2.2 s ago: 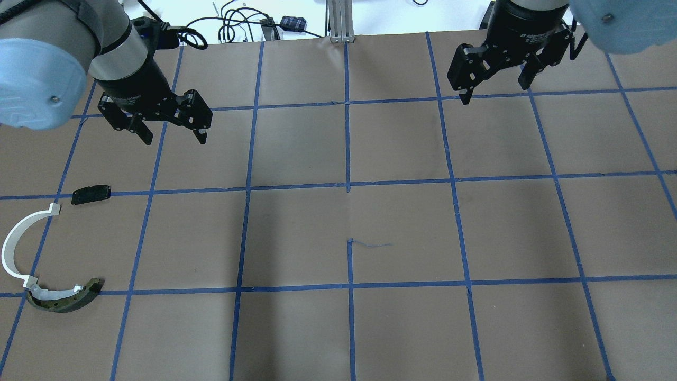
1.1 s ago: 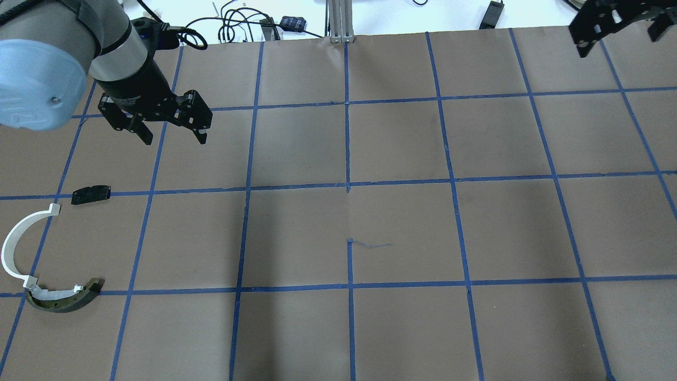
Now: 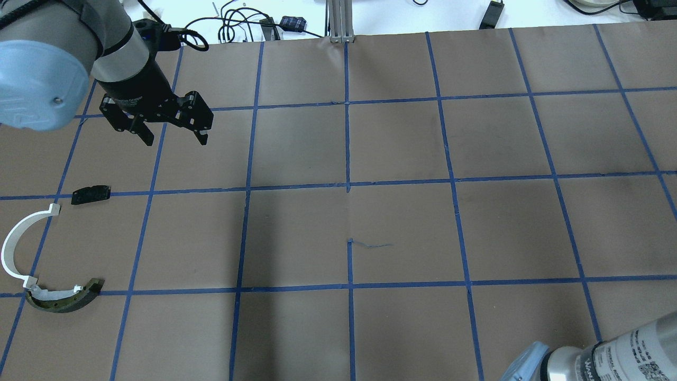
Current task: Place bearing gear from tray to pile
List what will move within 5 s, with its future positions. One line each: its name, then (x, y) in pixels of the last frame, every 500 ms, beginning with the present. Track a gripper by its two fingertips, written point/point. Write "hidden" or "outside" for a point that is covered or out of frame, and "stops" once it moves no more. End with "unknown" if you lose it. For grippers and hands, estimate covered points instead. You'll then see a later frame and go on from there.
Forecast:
robot's left gripper: (155, 142)/(204, 141) (155, 143)/(204, 142) (155, 143)/(204, 142) (156, 142)/(205, 141) (154, 140)/(203, 139) (155, 139)/(204, 138) (155, 139)/(204, 138) (154, 139)/(203, 138) (154, 139)/(203, 138) (154, 139)/(203, 137) (154, 127)/(202, 125)
robot's right gripper: outside outside outside outside outside outside (660, 143)/(670, 141) (491, 157)/(502, 156) (372, 198)/(382, 198) (340, 221)/(350, 221) (364, 177)/(396, 176)

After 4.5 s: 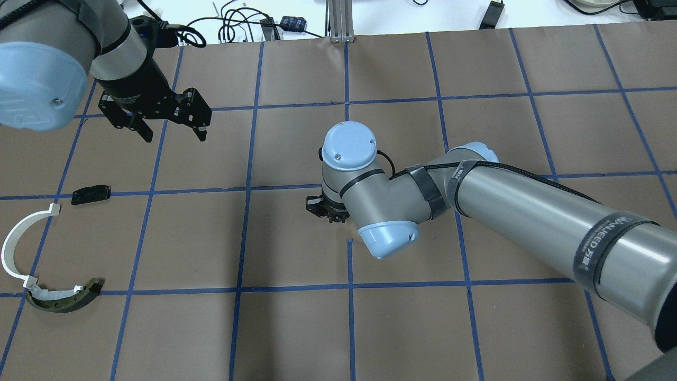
small black bearing gear: hidden (332, 217) (332, 217) (332, 217) (332, 217) (332, 217) (332, 217) (332, 217) (330, 215) (290, 189) (216, 165)
robot's left gripper: (154, 138)/(203, 137) (154, 126)/(202, 124) (185, 147)/(231, 145) (262, 173)/(304, 175) (307, 189)/(345, 193) (316, 206)/(352, 212) (317, 212)/(350, 218) (324, 217)/(343, 220) (328, 219)/(337, 220) (298, 196)/(307, 197) (198, 152)/(208, 152)
robot's right gripper: (339, 220)/(350, 220) (371, 172)/(404, 170) (529, 131)/(570, 118) outside outside outside outside outside outside outside outside

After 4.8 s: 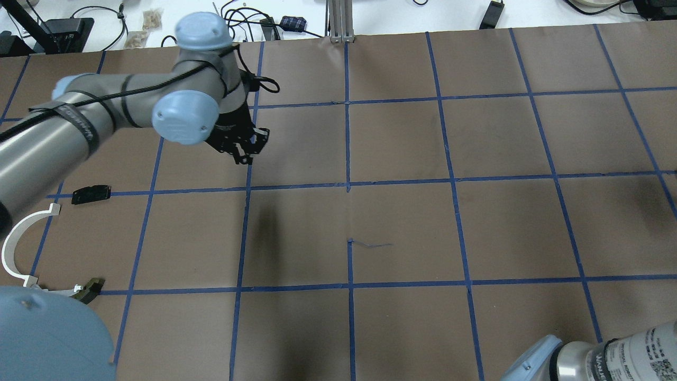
small black bearing gear: (243, 160) (169, 175) (95, 190) (61, 205) (62, 221) (68, 232) (70, 234) (70, 234) (70, 234) (70, 234) hidden
robot's left gripper: (242, 164)/(252, 164) (130, 156)/(140, 156) (73, 187)/(83, 187) (49, 210)/(58, 210) (58, 229)/(67, 228) (61, 233)/(70, 233) (42, 227)/(77, 224) (64, 182)/(104, 179) (168, 158)/(209, 152) (255, 170)/(293, 165) (294, 188)/(332, 185)
robot's right gripper: outside (665, 161)/(667, 152) (523, 145)/(529, 137) (396, 172)/(405, 168) (340, 208)/(350, 206) (332, 197)/(355, 196) (395, 123)/(441, 117) (455, 96)/(512, 87) (493, 100)/(550, 93) (485, 113)/(543, 104) (466, 111)/(523, 101)

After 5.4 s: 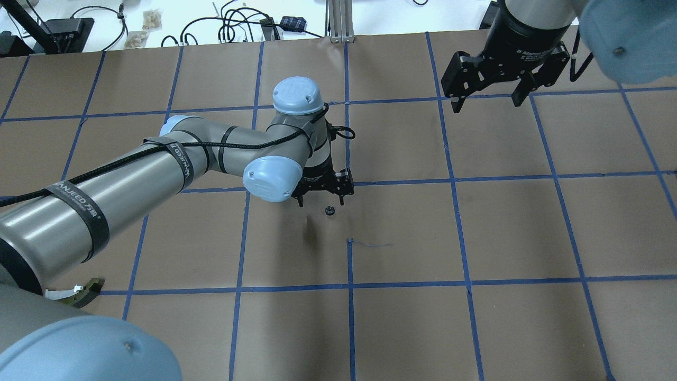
small black bearing gear: (330, 211) (330, 211) (330, 211) (329, 211) (321, 204) (269, 176) (179, 162) (116, 193) (76, 219) (78, 226) (74, 231)
robot's left gripper: (303, 204)/(340, 202) (308, 211)/(343, 209) (313, 212)/(340, 210) (315, 214)/(337, 212) (321, 208)/(331, 207) (274, 172)/(284, 170) (158, 160)/(168, 159) (79, 195)/(89, 194) (74, 221)/(83, 220) (75, 229)/(84, 227) (68, 234)/(78, 232)
robot's right gripper: (458, 109)/(515, 102) (468, 108)/(526, 99) (474, 105)/(532, 96) (474, 107)/(533, 98) (473, 111)/(532, 102) (476, 98)/(535, 89) stops

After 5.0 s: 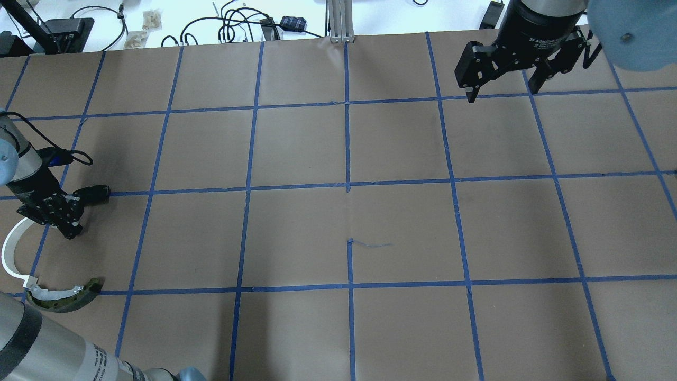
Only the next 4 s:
robot's left gripper: (69, 233)/(78, 232) (67, 234)/(78, 233) (54, 232)/(85, 228) (68, 186)/(106, 182) (95, 123)/(138, 125) (115, 109)/(167, 114) (149, 129)/(200, 133) (135, 139)/(187, 140) (123, 145)/(178, 144)

